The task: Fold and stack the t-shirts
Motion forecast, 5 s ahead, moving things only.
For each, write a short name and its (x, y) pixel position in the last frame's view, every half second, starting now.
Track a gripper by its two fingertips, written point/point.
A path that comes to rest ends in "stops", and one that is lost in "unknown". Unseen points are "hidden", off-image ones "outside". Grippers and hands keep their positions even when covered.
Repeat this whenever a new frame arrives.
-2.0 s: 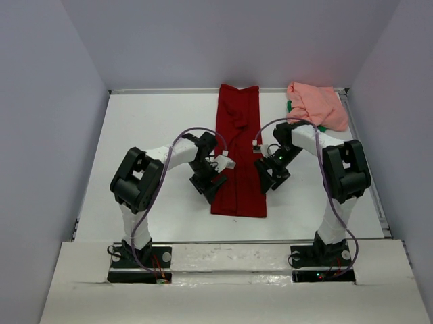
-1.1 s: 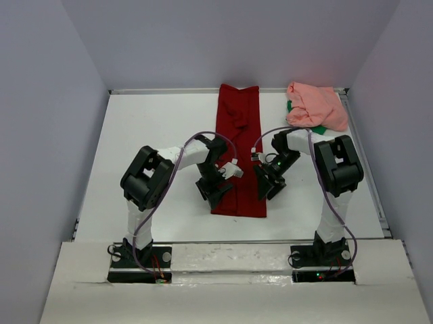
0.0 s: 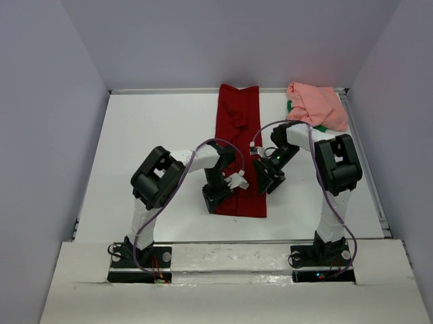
robot's left gripper: (212, 212)/(212, 213) (217, 205)/(217, 205) (218, 205)/(218, 205) (217, 204)/(217, 205) (212, 197)/(220, 211) (208, 179)/(220, 194) (188, 141)/(206, 151) (187, 139)/(205, 149) (183, 136)/(201, 145) (183, 135)/(201, 144) (198, 148)/(212, 157)
robot's right gripper: (258, 194)/(267, 193) (261, 195)/(271, 193) (260, 201)/(269, 202) (254, 195)/(264, 194) (254, 180)/(267, 176) (252, 164)/(265, 159) (241, 159)/(252, 155) (238, 157)/(248, 154) (237, 147)/(249, 144) (240, 147)/(253, 143) (257, 152)/(271, 145)

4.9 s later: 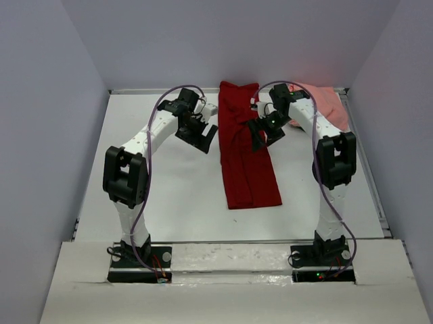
robot's left gripper: (192, 144)/(208, 153) (221, 177)/(230, 190) (210, 198)/(218, 208) (218, 196)/(226, 206) (223, 196)/(230, 206) (224, 193)/(230, 203) (222, 193)/(229, 203) (226, 199)/(232, 207) (232, 209)/(235, 216) (230, 207)/(234, 213) (228, 203)/(231, 209)
robot's right gripper: (252, 152)/(266, 146) (265, 181)/(279, 175) (262, 190)/(277, 187) (262, 193)/(276, 191) (270, 187)/(283, 178) (277, 196)/(289, 182) (279, 203)/(290, 189) (282, 205)/(293, 190) stops

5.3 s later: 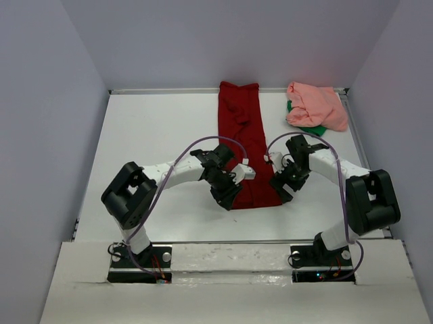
robot's left gripper: (228, 204)/(231, 210) (226, 208)/(230, 214) (227, 205)/(233, 214) (231, 207)/(233, 211) (231, 208)/(231, 208) (231, 208)/(231, 208) (231, 206)/(231, 206) (231, 206)/(231, 206) (231, 206)/(231, 206) (230, 201)/(230, 201) (229, 195)/(229, 195)
robot's right gripper: (282, 202)/(293, 188) (280, 200)/(291, 186) (280, 201)/(290, 186) (280, 201)/(290, 187) (280, 203)/(291, 188) (280, 204)/(289, 190) (278, 207)/(285, 198) (280, 207)/(282, 204) (281, 205)/(281, 205) (281, 200)/(281, 200) (278, 186)/(278, 186)

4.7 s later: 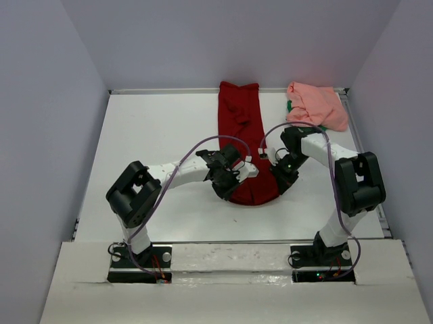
dark red t-shirt: (245, 145) (244, 140) (244, 136) (243, 133) (243, 129) (243, 128) stops
robot's left gripper: (229, 200)/(229, 200) (232, 185)/(232, 185) (231, 167)/(231, 167) (223, 160)/(223, 160) (220, 145)/(220, 145) (221, 143)/(221, 143) (219, 137)/(219, 137) (218, 135)/(218, 135) (219, 132)/(219, 132) (213, 127)/(219, 131) (202, 120)/(218, 132)
robot's right gripper: (280, 194)/(280, 194) (277, 182)/(277, 182) (273, 169)/(273, 169) (270, 149)/(270, 149) (268, 140)/(268, 140) (264, 130)/(264, 130) (265, 125)/(265, 125) (264, 127)/(264, 127) (263, 124)/(263, 124) (261, 126)/(269, 119) (259, 127)/(273, 116)

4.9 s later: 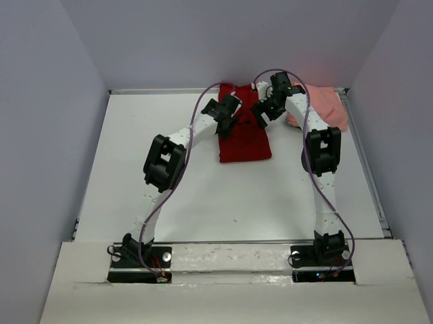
robot's left gripper: (203, 121)/(219, 133) (188, 103)/(206, 114) (130, 107)/(153, 111) (137, 114)/(161, 119) (140, 113)/(163, 118) (143, 116)/(166, 121) (147, 113)/(170, 119) (153, 113)/(176, 120) (178, 122)/(198, 132) (193, 141)/(207, 151) (202, 158)/(214, 167)
robot's right gripper: (259, 127)/(273, 116) (260, 114)/(275, 101) (260, 159)/(267, 140) (247, 152)/(248, 131) (235, 149)/(233, 129) (232, 151)/(229, 133) (225, 135)/(225, 115) (254, 104)/(259, 84) (266, 121)/(272, 101) (289, 117)/(306, 100) (279, 148)/(294, 135)

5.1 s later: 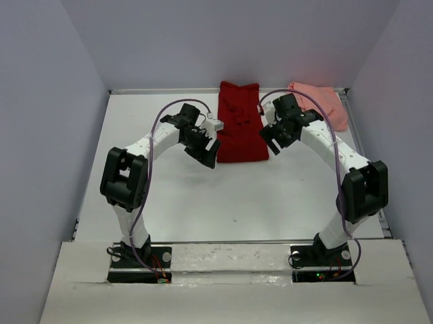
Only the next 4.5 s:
robot's left gripper: (203, 159)/(215, 167) (211, 159)/(221, 167) (215, 156)/(224, 162) (223, 156)/(228, 160) (224, 158)/(227, 160) (226, 159)/(226, 160) (226, 159)/(226, 160) (225, 160)/(226, 160) (223, 164)/(223, 164) (226, 166)/(226, 166)
robot's right gripper: (276, 150)/(291, 138) (265, 155)/(278, 145) (265, 153)/(278, 145) (267, 152)/(279, 144) (267, 156)/(279, 149) (263, 160)/(274, 155) (263, 157)/(269, 155) (268, 156)/(268, 156) (270, 161)/(270, 161) (273, 160)/(273, 160)

